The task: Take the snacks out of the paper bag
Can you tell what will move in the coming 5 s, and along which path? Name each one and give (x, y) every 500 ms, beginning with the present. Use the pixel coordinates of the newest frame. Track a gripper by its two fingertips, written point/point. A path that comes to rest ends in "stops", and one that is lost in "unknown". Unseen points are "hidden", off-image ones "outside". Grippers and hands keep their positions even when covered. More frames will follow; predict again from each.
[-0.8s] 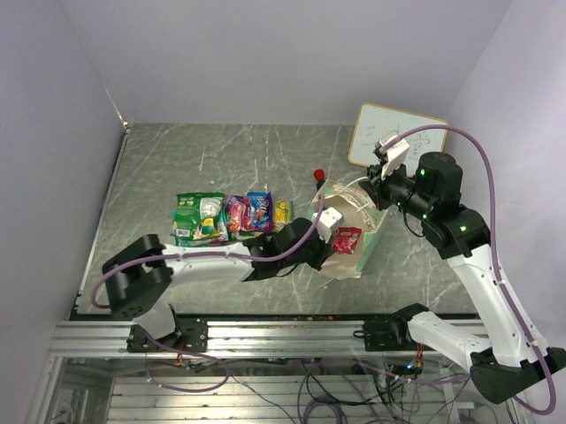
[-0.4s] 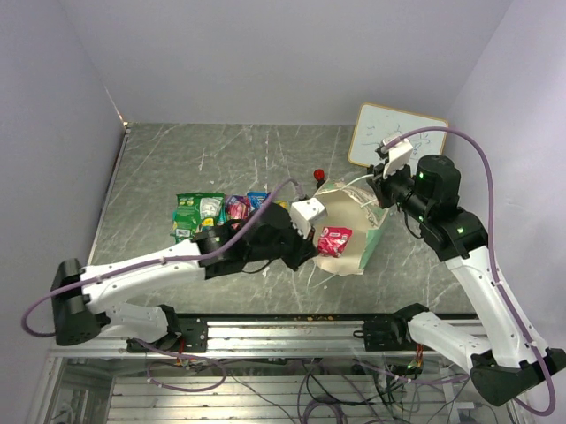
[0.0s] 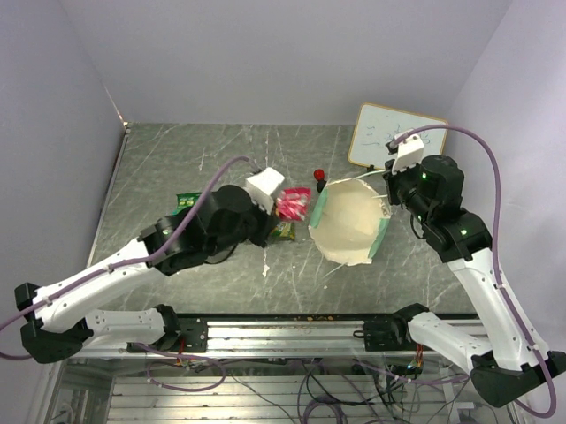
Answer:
green and cream paper bag: (349, 221) (366, 225) (390, 228) (383, 223) (382, 225) (385, 226) (393, 227) (388, 227) (380, 226) (358, 226) (351, 231)
red snack packet: (293, 204) hidden hidden hidden hidden (238, 209) (238, 207) (239, 207) (239, 207) (239, 207) hidden
robot's left gripper: (279, 218)/(279, 218) (234, 208)/(234, 208) (236, 213)/(236, 213) (233, 218)/(234, 219) (224, 210)/(240, 216) (228, 182)/(251, 189) (233, 169)/(259, 175) (239, 159)/(267, 164) (242, 152)/(271, 156) (272, 170)/(298, 170) (312, 222)/(334, 221)
robot's right gripper: (386, 174)/(387, 174) (407, 172)/(408, 172) (411, 164)/(412, 163) (394, 150)/(396, 150) (387, 157)/(388, 157) (440, 189)/(442, 190) (469, 212)/(483, 218) (443, 189)/(478, 200) (447, 174)/(490, 189) (433, 186)/(473, 199) (420, 179)/(458, 188)

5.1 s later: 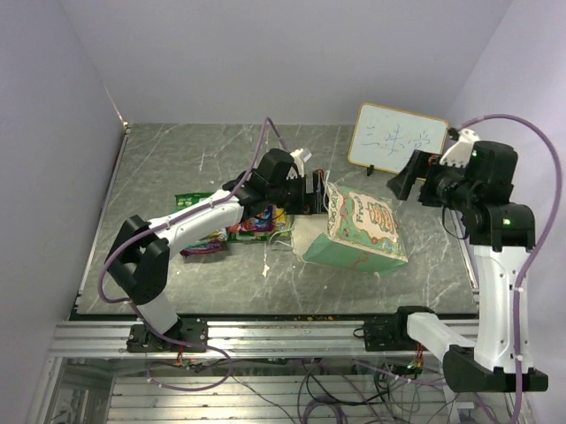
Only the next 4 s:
green and cream paper bag: (350, 231) (350, 232) (350, 232) (336, 226) (329, 227) (323, 227) stops
robot's left gripper: (313, 213)/(334, 213) (318, 209)/(338, 207) (317, 210)/(338, 208) (276, 179)/(300, 177) (250, 136)/(279, 137) (245, 129)/(276, 132) (235, 122)/(267, 125) (170, 82)/(211, 80) (95, 74)/(139, 62)
robot's right gripper: (389, 182)/(420, 187) (306, 193)/(324, 190) (314, 179)/(319, 180) (316, 162)/(317, 163) (371, 189)/(372, 190) (403, 204)/(405, 205) (382, 169)/(409, 178) (432, 118)/(469, 133) (440, 100)/(476, 116)

